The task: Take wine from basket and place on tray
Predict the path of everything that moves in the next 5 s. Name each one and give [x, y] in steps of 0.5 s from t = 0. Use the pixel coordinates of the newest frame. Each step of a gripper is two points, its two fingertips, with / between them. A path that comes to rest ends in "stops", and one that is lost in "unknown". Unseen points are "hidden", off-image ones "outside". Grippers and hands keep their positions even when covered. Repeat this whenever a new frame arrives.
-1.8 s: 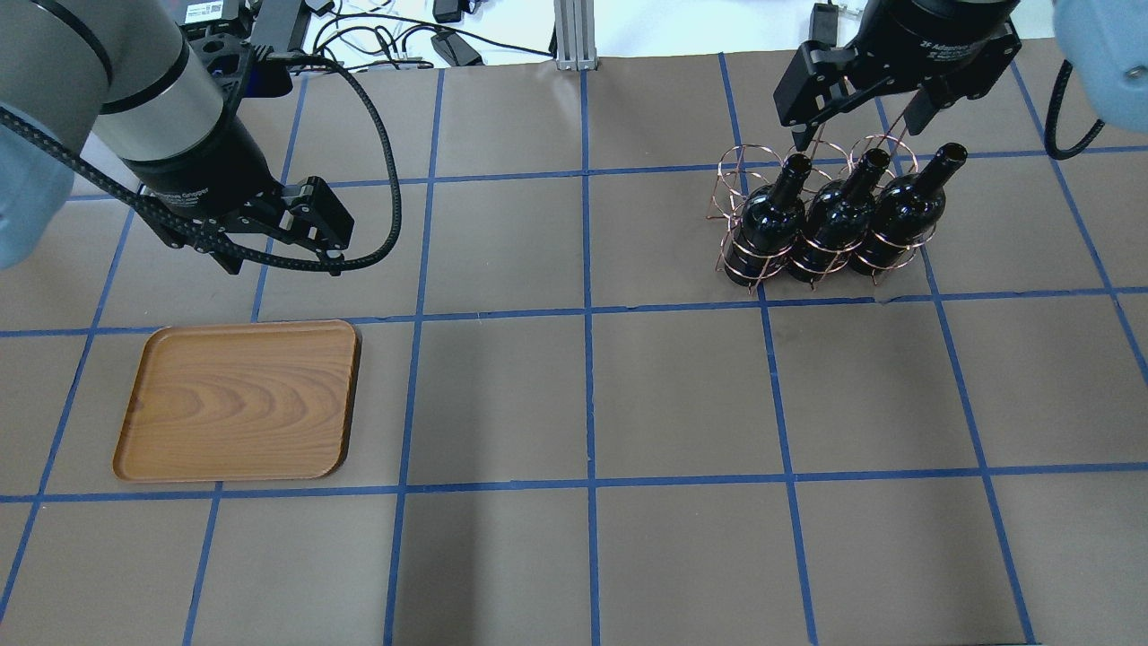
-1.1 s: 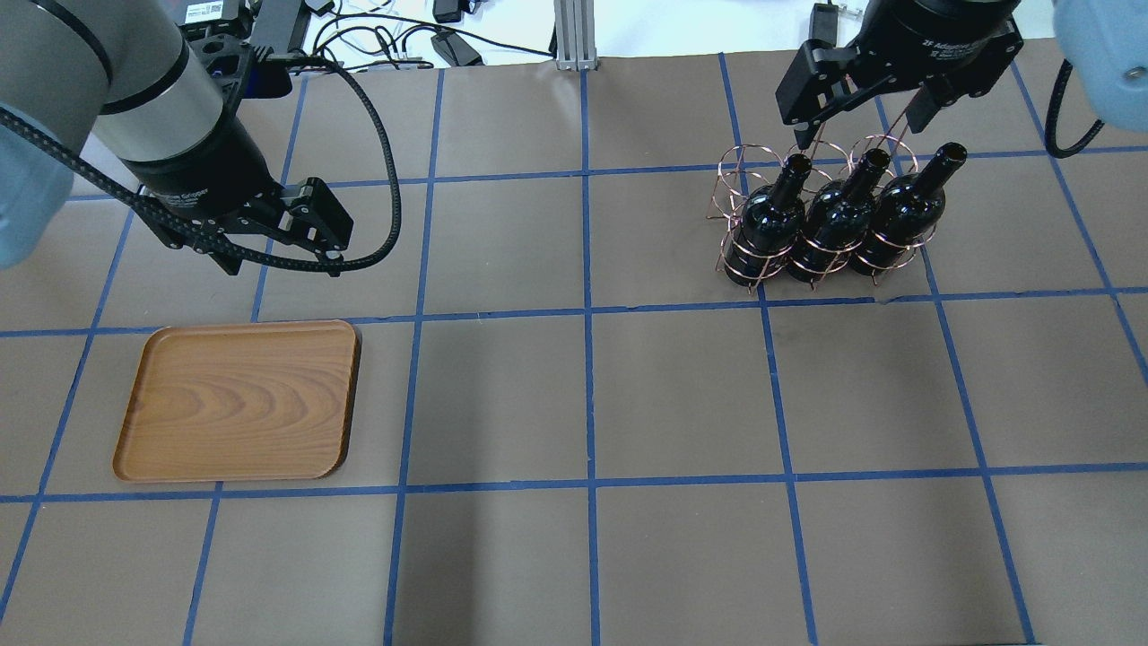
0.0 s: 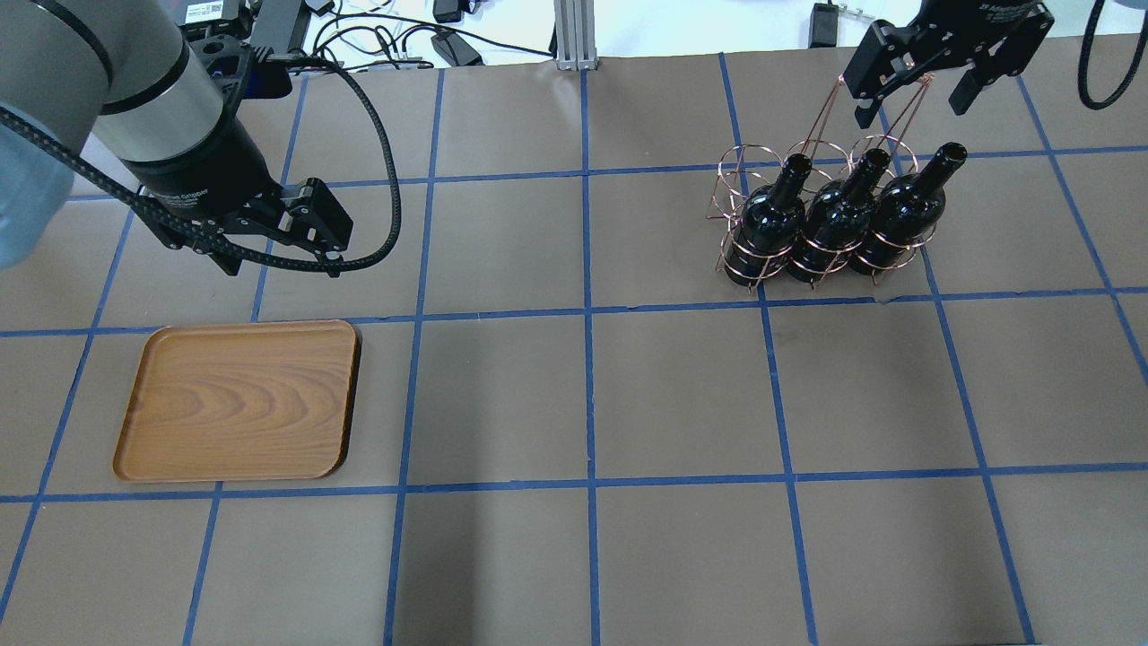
dark wine bottle: [838, 217] [838, 217] [838, 217] [838, 214] [850, 195] [862, 185] [756, 243] [651, 301] [576, 322] [519, 322] [495, 316]
robot's left gripper: [238, 274]/[333, 275] [238, 274]/[333, 274] [239, 274]/[333, 274] [238, 274]/[332, 274] [239, 275]/[333, 275] [236, 273]/[330, 273] [229, 268]/[324, 268] [202, 260]/[298, 260] [185, 256]/[282, 257] [174, 255]/[270, 257] [173, 259]/[269, 262]
robot's right gripper: [867, 119]/[956, 106] [846, 160]/[926, 150] [840, 176]/[907, 169] [854, 178]/[882, 175] [866, 142]/[896, 140] [919, 117]/[956, 114] [831, 217]/[868, 215] [654, 289]/[686, 289] [520, 290]/[550, 292] [480, 292]/[509, 297] [471, 284]/[500, 289]

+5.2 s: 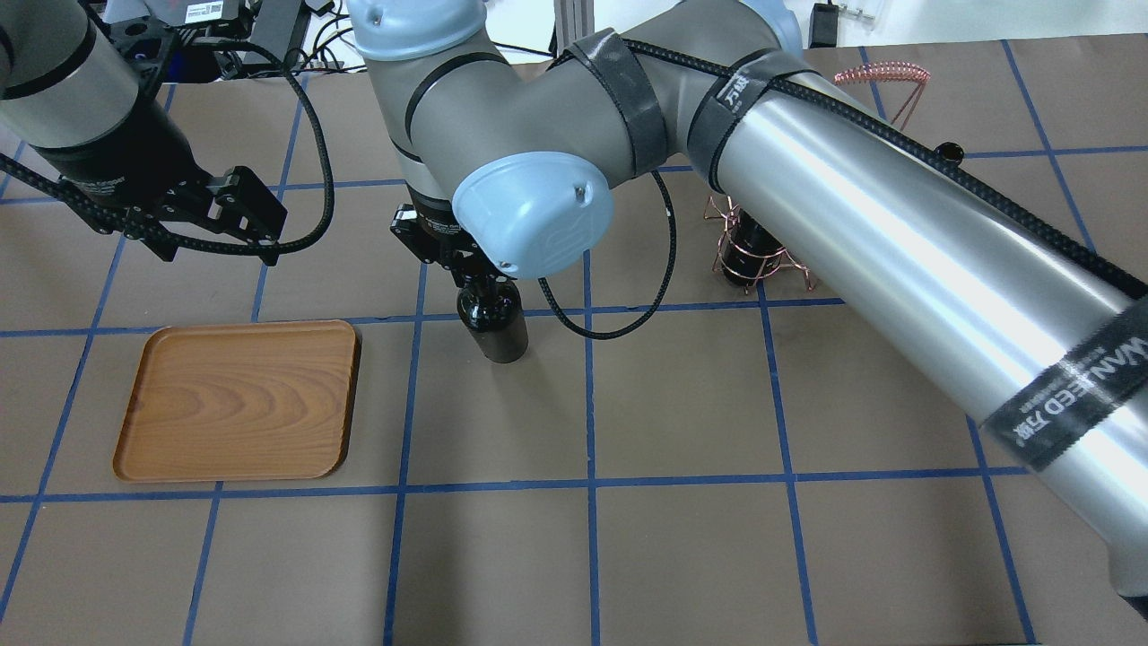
robot's left gripper: [174, 260]/[269, 263] [172, 260]/[268, 263] [168, 263]/[265, 266] [173, 262]/[270, 262] [224, 258]/[319, 254] [365, 249]/[455, 239] [422, 270]/[501, 265] [436, 295]/[503, 291] [447, 295]/[495, 293] [452, 287]/[498, 284] [457, 287]/[498, 285]
robot's right gripper: [470, 281]/[498, 287] [466, 280]/[501, 287] [455, 261]/[525, 275] [552, 192]/[642, 205] [742, 159]/[844, 164] [804, 144]/[913, 149] [823, 145]/[936, 146] [807, 140]/[919, 140] [762, 146]/[870, 142] stops

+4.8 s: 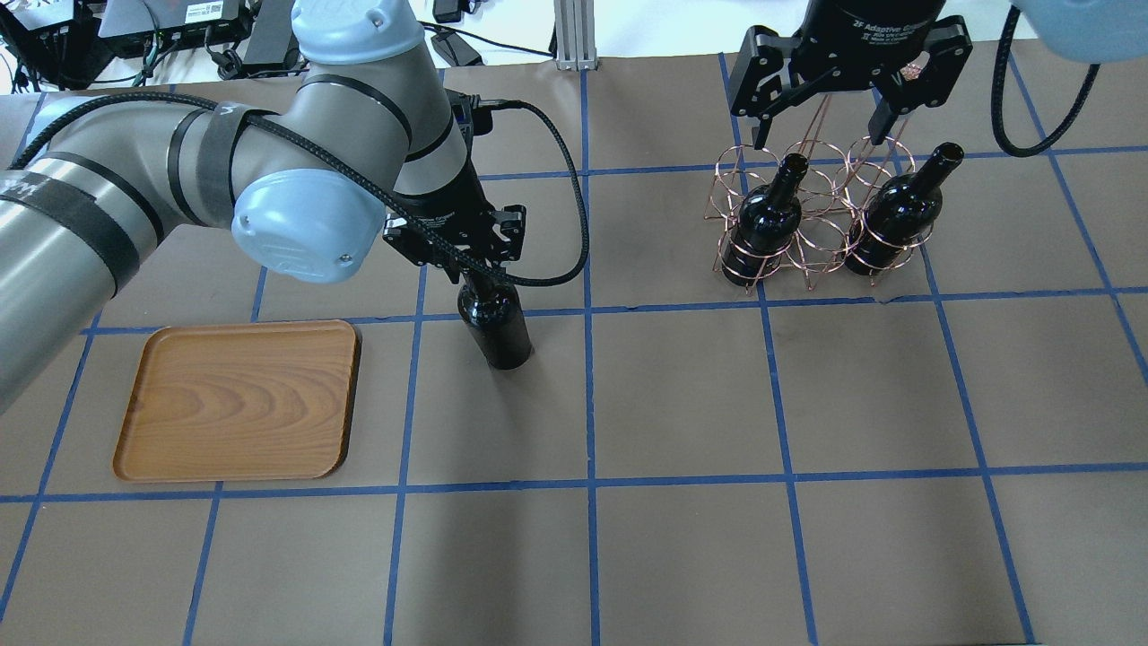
dark wine bottle: [493, 312] [493, 312] [439, 287] [375, 268] [300, 302] [226, 336] [174, 361] [180, 367] stops
robot's left gripper: [456, 282]/[500, 280] [458, 292]/[494, 291] [454, 276]/[481, 275] [323, 231]/[352, 234] [160, 248]/[188, 253] [108, 310]/[133, 316] [109, 333]/[134, 338] [112, 339]/[136, 344] [117, 338]/[143, 342] [67, 321]/[142, 331] [45, 265]/[137, 270]

